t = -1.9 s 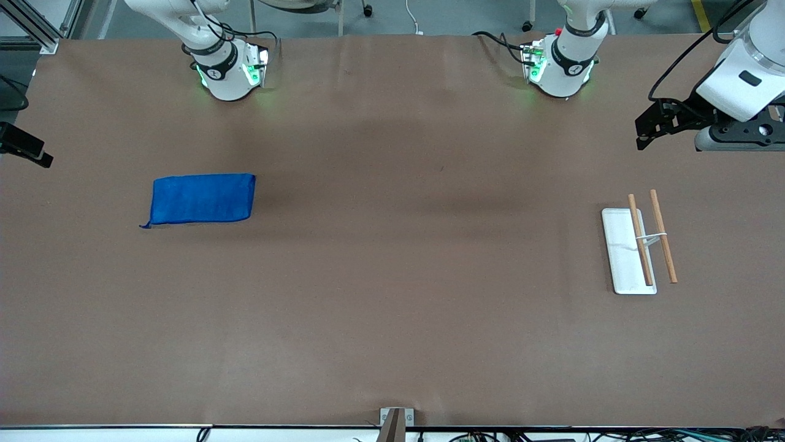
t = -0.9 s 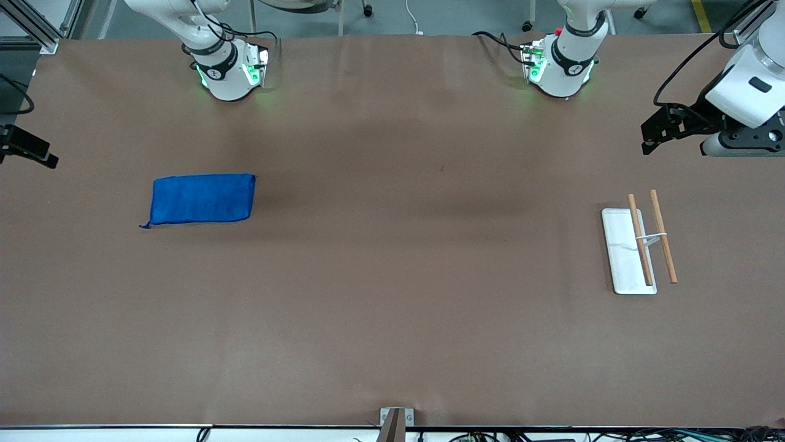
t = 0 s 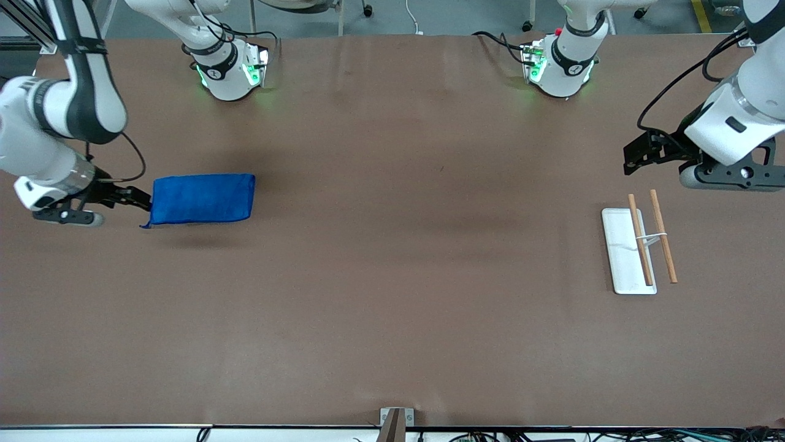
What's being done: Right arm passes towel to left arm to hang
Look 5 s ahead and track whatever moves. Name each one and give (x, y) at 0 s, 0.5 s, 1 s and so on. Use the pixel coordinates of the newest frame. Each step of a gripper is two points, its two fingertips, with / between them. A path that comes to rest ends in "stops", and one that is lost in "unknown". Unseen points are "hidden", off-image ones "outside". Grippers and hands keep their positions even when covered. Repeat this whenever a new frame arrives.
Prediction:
blue towel: (202, 199) (202, 199) (203, 199) (205, 200) (208, 201) (218, 202) (232, 204) (247, 206) (282, 193) (324, 175) (366, 157)
robot's left gripper: (627, 172)/(677, 174) (601, 202)/(647, 205) (595, 218)/(640, 222) (578, 235)/(623, 240) (540, 246)/(579, 252) (501, 252)/(534, 256) (484, 244)/(512, 250) (454, 226)/(469, 236) (416, 203)/(412, 212) (400, 184)/(389, 187) (392, 173)/(380, 171)
robot's right gripper: (112, 204)/(146, 207) (156, 208)/(188, 208) (172, 208)/(202, 208) (182, 206)/(207, 206) (192, 206)/(197, 206) (179, 201)/(181, 201) (181, 205)/(184, 205) (222, 207)/(223, 207) (261, 197)/(261, 196) (301, 178)/(301, 178) (351, 163)/(350, 162)

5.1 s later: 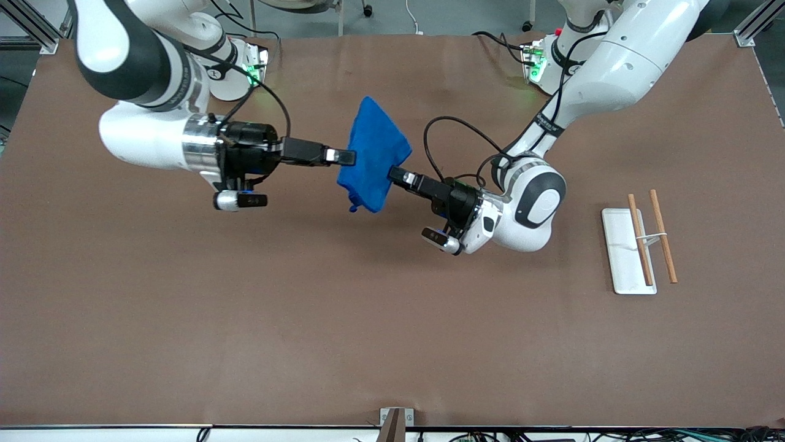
blue towel: (373, 155) (385, 154) (387, 153) (385, 153) (386, 152) (395, 155) (406, 168) (435, 216) (474, 246) (538, 262) (568, 272)
robot's left gripper: (390, 170)/(378, 168) (412, 166)/(397, 163) (433, 179)/(419, 174) (429, 174)/(417, 169) (416, 155)/(406, 150) (423, 156)/(422, 156) (435, 164)/(435, 163) (444, 192)/(444, 192) (503, 224)/(503, 224) (547, 247)/(547, 247) (591, 259)/(592, 259)
robot's right gripper: (360, 159)/(359, 159) (376, 160)/(375, 160) (375, 161)/(374, 161) (375, 161)/(374, 161) (375, 161)/(374, 161) (375, 161)/(374, 161) (374, 162)/(373, 162) (349, 175)/(348, 172) (268, 215)/(287, 210) (159, 231)/(187, 232) (66, 208)/(107, 212)

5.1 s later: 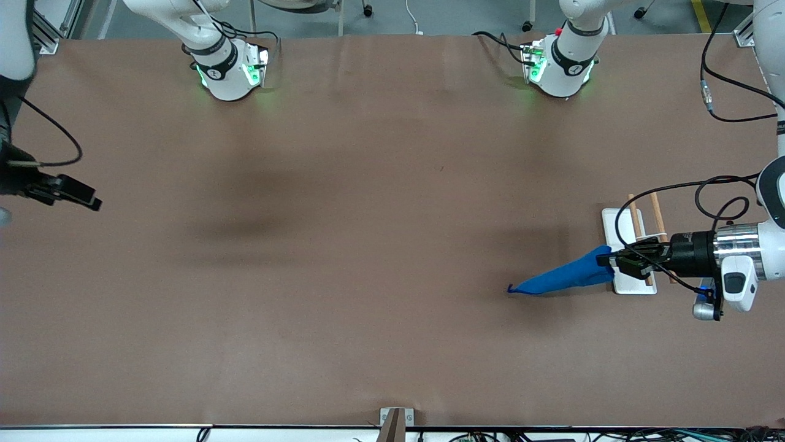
blue towel: (572, 274) (600, 279) (608, 273) (614, 258) (625, 247) (636, 236) (648, 225) (655, 229) (662, 230) (664, 230) (650, 232)
robot's left gripper: (596, 260)/(597, 260) (614, 264)/(615, 263) (636, 262)/(636, 261) (652, 247)/(653, 246) (672, 238)/(673, 237) (681, 219)/(682, 218) (691, 211)/(692, 210) (710, 217)/(711, 216) (725, 218)/(726, 218) (732, 218)/(733, 217) (725, 226)/(734, 217)
robot's right gripper: (56, 201)/(98, 207) (19, 165)/(63, 170) outside/(23, 163) (5, 157)/(54, 162) (6, 157)/(55, 161) (3, 156)/(53, 161) outside/(43, 159) (1, 160)/(52, 163) (19, 167)/(70, 168) stops

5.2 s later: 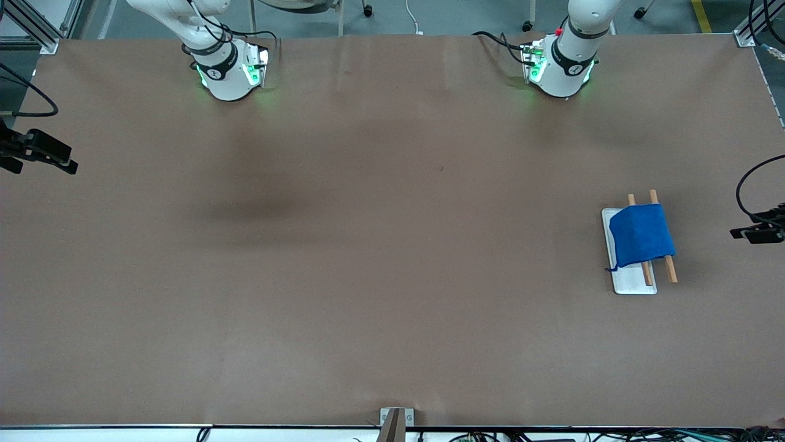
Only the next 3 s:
robot's left gripper: (732, 233)/(749, 220) (735, 255)/(774, 241) (705, 230)/(754, 223) (690, 216)/(743, 211) (667, 186)/(723, 183) (659, 149)/(714, 144) (649, 125)/(703, 121)

